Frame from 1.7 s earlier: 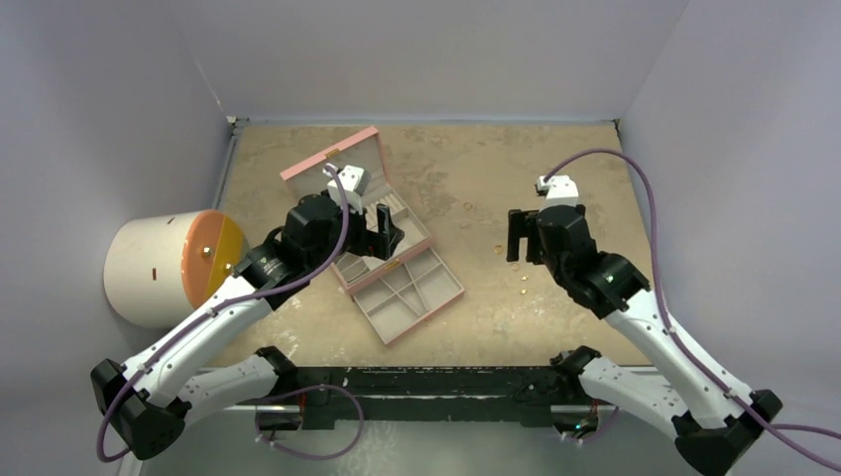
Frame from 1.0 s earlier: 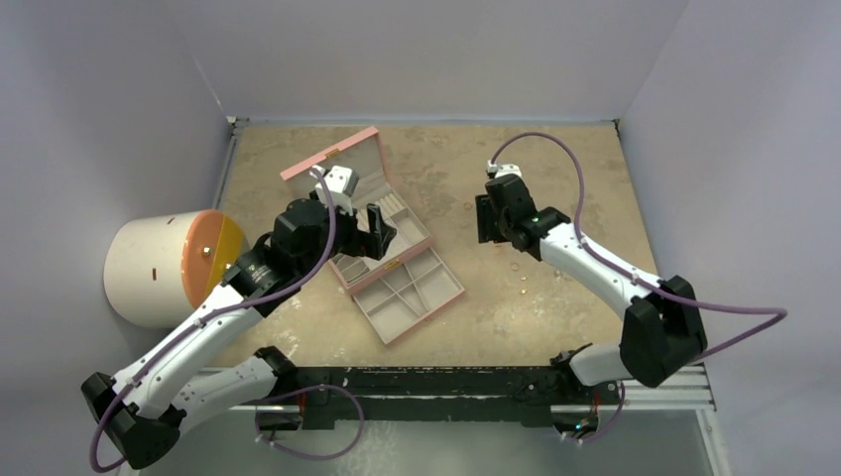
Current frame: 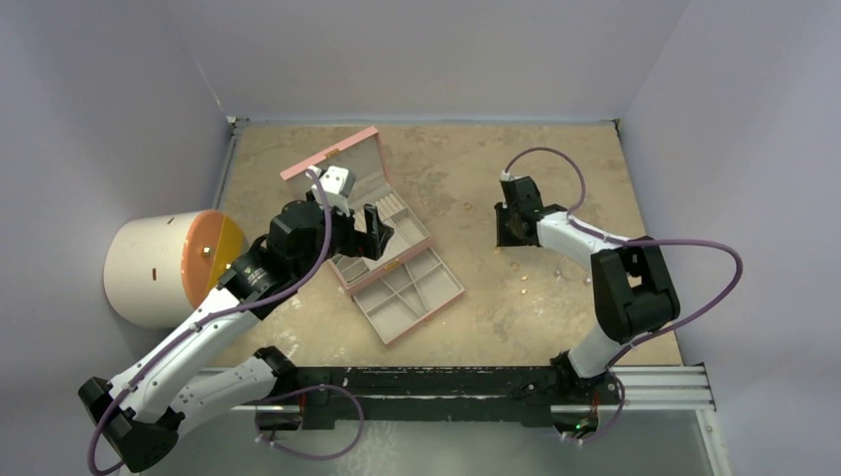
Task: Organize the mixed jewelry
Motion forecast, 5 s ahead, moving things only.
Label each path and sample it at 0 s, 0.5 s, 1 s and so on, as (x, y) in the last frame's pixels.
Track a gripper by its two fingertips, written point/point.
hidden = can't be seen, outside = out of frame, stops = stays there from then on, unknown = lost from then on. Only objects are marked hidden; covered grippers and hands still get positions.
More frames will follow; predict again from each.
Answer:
gold ring: (498, 249) (498, 249) (498, 249) (480, 247) (461, 245) (441, 248) (419, 252) (413, 249) (411, 249) (411, 249) (418, 252)
robot's left gripper: (355, 218)/(392, 229) (355, 218)/(392, 229) (355, 218)/(392, 229) (355, 220)/(392, 232) (363, 228)/(396, 234) (382, 245)/(399, 240) (403, 245)/(411, 241) (407, 249)/(412, 247) stops
robot's right gripper: (500, 241)/(507, 241) (499, 245)/(504, 245) (500, 244)/(502, 244) (500, 244)/(500, 244) (466, 240)/(466, 240) (442, 247)/(442, 247) (423, 250)/(423, 250) (418, 244)/(418, 244) (416, 247)/(416, 247) (413, 248)/(416, 247) (416, 251)/(427, 246)

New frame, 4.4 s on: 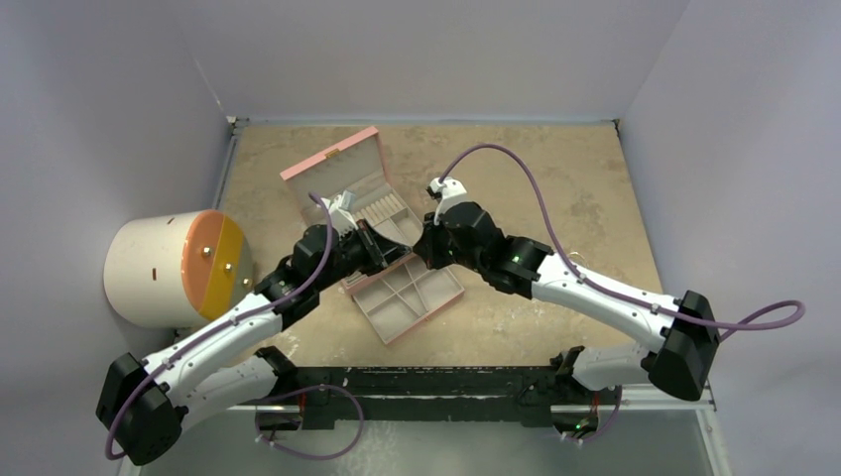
gold ring: (410, 249) (417, 251) (424, 254) (426, 261) (426, 266) (425, 267) (424, 268) (418, 252) (406, 221) (385, 199) hidden
robot's left gripper: (408, 249)/(409, 248) (405, 249)/(406, 249) (419, 252)/(419, 252) (425, 262)/(425, 262) (422, 265)/(422, 265) (420, 267)/(420, 267) (420, 267)/(420, 268) (412, 257)/(418, 267) (360, 237)/(383, 245) (302, 233)/(333, 230) (286, 234)/(318, 229)
robot's right gripper: (415, 247)/(415, 247) (414, 251)/(425, 246) (430, 261)/(439, 253) (423, 267)/(428, 256) (427, 268)/(430, 259) (427, 268)/(428, 262) (426, 267)/(426, 267) (425, 265)/(425, 265) (414, 211)/(414, 211) (385, 192)/(385, 192) (376, 205)/(376, 205)

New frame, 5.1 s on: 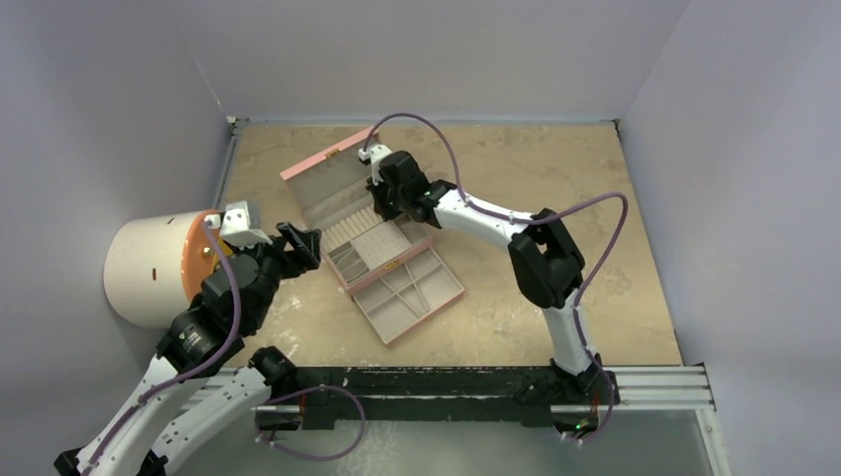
robot's left gripper: (286, 235)/(318, 229) (287, 235)/(319, 230) (287, 235)/(319, 230) (287, 235)/(320, 230) (288, 235)/(320, 230) (289, 235)/(321, 230) (292, 235)/(325, 230) (309, 225)/(342, 221) stops
robot's right gripper: (377, 208)/(377, 208) (376, 206)/(376, 206) (375, 207)/(375, 207) (373, 207)/(374, 206) (372, 209)/(379, 205) (385, 199)/(392, 196) (447, 227)/(456, 224) (494, 263)/(505, 263) (513, 270)/(522, 272) (520, 266)/(526, 268) (518, 262)/(523, 264)

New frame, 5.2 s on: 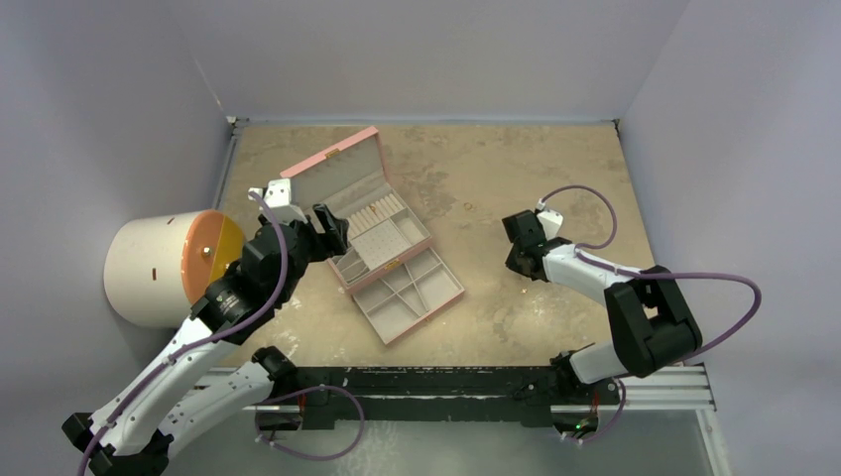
robot's right gripper: (517, 263)/(521, 265) (517, 266)/(520, 267) (519, 263)/(520, 263) (517, 265)/(517, 265) (503, 257)/(503, 257) (507, 269)/(514, 272) stops

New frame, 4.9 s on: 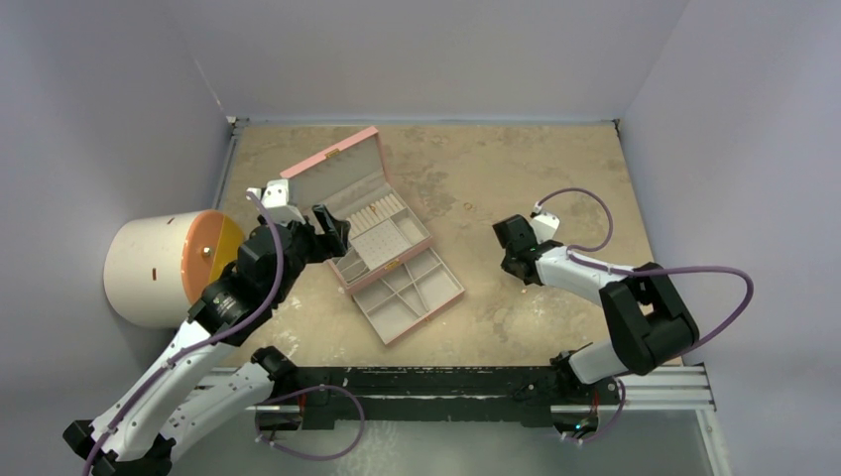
thin gold ring: hidden hidden hidden hidden hidden (436, 258) (422, 260) (413, 260) stops
robot's left gripper: (313, 225)/(347, 222) (313, 225)/(347, 222) (313, 225)/(346, 222) (313, 225)/(346, 222) (334, 230)/(365, 228) (375, 248)/(398, 244) (396, 258)/(409, 254) (405, 258)/(412, 256) (407, 260)/(411, 259) stops
robot's right gripper: (516, 265)/(517, 266) (514, 268)/(516, 269) (513, 268)/(513, 268) (507, 265)/(507, 265) (485, 258)/(485, 258) (445, 253)/(445, 253) (424, 257)/(424, 257) (417, 257)/(417, 257) (414, 255)/(414, 255) (411, 256)/(411, 256) (421, 261)/(426, 259)

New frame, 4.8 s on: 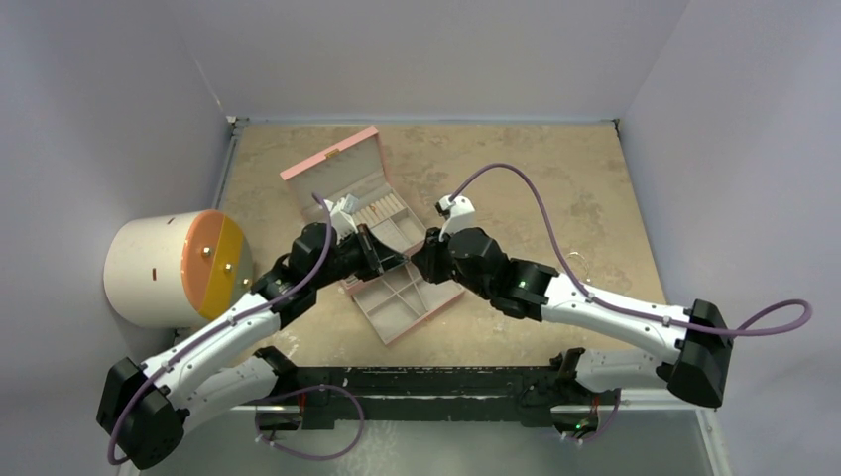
thin gold ring: (407, 259) (410, 262) (413, 266) (416, 270) (416, 272) (415, 273) (412, 254) (398, 215) (378, 206) hidden hidden
robot's left gripper: (406, 258)/(407, 258) (409, 260)/(410, 260) (416, 266)/(416, 266) (417, 270)/(417, 270) (417, 272)/(417, 273) (415, 271)/(415, 272) (400, 258)/(409, 264) (345, 240)/(367, 245) (298, 238)/(330, 235) stops
robot's right gripper: (412, 256)/(417, 255) (437, 261)/(442, 257) (424, 275)/(427, 268) (421, 274)/(422, 267) (419, 269)/(420, 267) (419, 267)/(419, 267) (420, 254)/(420, 254) (403, 207)/(403, 207) (377, 198)/(377, 198) (370, 202)/(370, 202) (370, 205)/(370, 205)

